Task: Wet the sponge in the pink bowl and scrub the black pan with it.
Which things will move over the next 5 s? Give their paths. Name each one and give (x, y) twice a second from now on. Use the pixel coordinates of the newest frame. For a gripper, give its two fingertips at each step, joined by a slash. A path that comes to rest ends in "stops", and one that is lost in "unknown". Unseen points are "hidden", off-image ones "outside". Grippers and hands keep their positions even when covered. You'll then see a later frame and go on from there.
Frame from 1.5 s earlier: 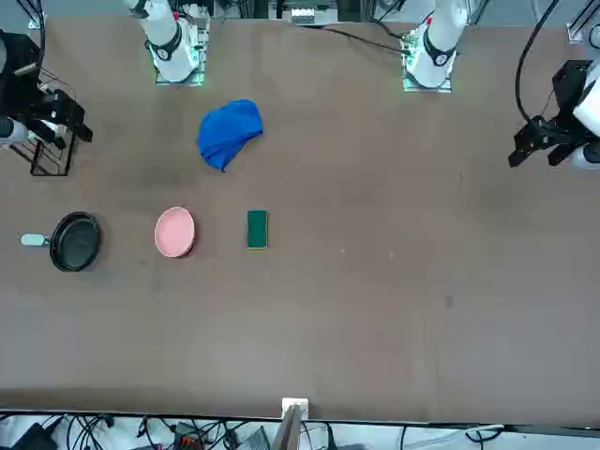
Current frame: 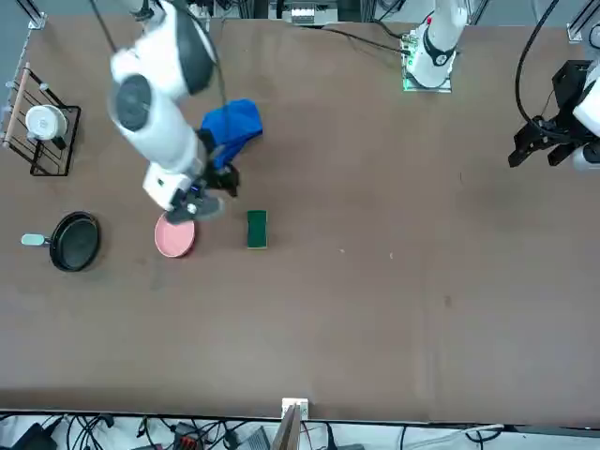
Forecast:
green and yellow sponge: (257, 230) (257, 230) (257, 230) (257, 230) (257, 230) (257, 230) (257, 230) (251, 230) (229, 229) (189, 232) (167, 229)
left gripper: (208, 195)/(235, 194) (225, 208)/(253, 206) (243, 221)/(271, 217) (244, 224)/(272, 221) (244, 227)/(273, 225) (246, 228)/(271, 226) (249, 228)/(268, 227) (245, 227)/(260, 227) (221, 226)/(237, 226) (181, 227)/(197, 226) (160, 225)/(175, 225)

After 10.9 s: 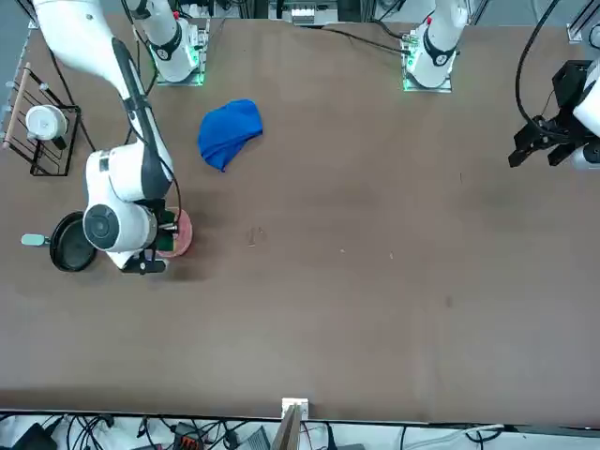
green and yellow sponge: (165, 232) (162, 230) (160, 229) (135, 231) (81, 228) (71, 232) (70, 232) (72, 234) (67, 232) (69, 240) (72, 247)
left gripper: (157, 230)/(173, 229) (155, 228)/(171, 227) (153, 227)/(169, 226) (127, 230)/(144, 229) (73, 227)/(91, 226) (64, 230)/(80, 229) (63, 231)/(79, 230) (65, 233)/(81, 233) (59, 231)/(75, 230) (62, 238)/(78, 236) (65, 245)/(81, 243)

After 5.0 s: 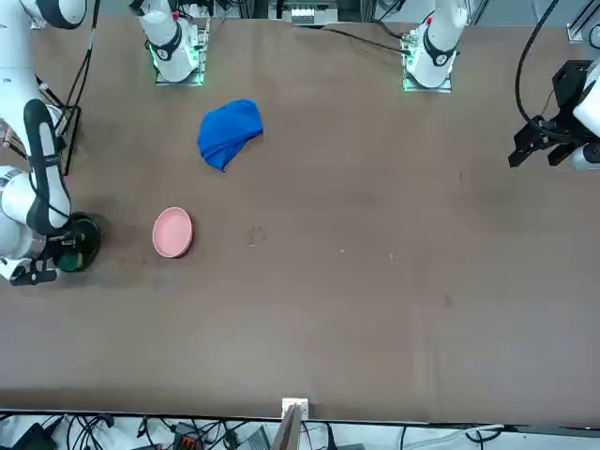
green and yellow sponge: (72, 247) (77, 243) (78, 232) (73, 234) (67, 236) (75, 244) (81, 242) (82, 231) (72, 227) (68, 233) (76, 239)
left gripper: (65, 245)/(81, 243) (69, 241)/(85, 238) (69, 231)/(85, 227) (64, 232)/(80, 229) (59, 234)/(75, 231) (67, 241)/(83, 237) (72, 240)/(88, 236) (74, 229)/(90, 225) (64, 225)/(79, 221) (60, 231)/(76, 228) (68, 237)/(84, 234)

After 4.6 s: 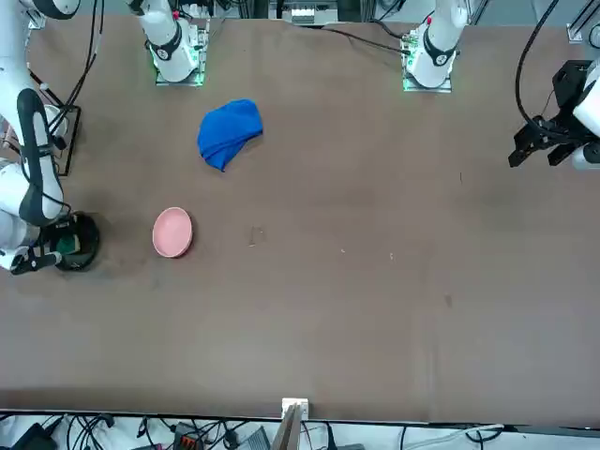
green and yellow sponge: (68, 235) (79, 241) (82, 234) (71, 226) (64, 232) (102, 232) (147, 230) (214, 222) (251, 223) stops
left gripper: (60, 233)/(76, 230) (71, 239)/(86, 235) (73, 233)/(89, 229) (63, 224)/(79, 220) (55, 228)/(72, 224) (94, 228)/(111, 224) (140, 226)/(157, 223) (206, 219)/(223, 217) (245, 221)/(261, 219) stops

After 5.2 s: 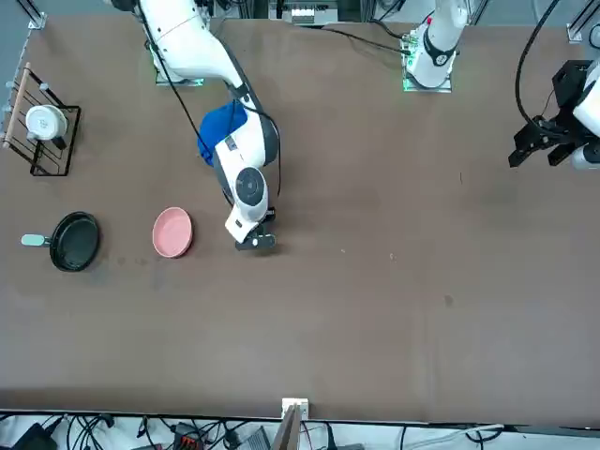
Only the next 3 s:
left gripper: (247, 225)/(263, 223) (247, 225)/(264, 223) (242, 226)/(271, 223) (211, 230)/(240, 228) (170, 232)/(202, 230) (106, 221)/(141, 218) (66, 206)/(103, 201)

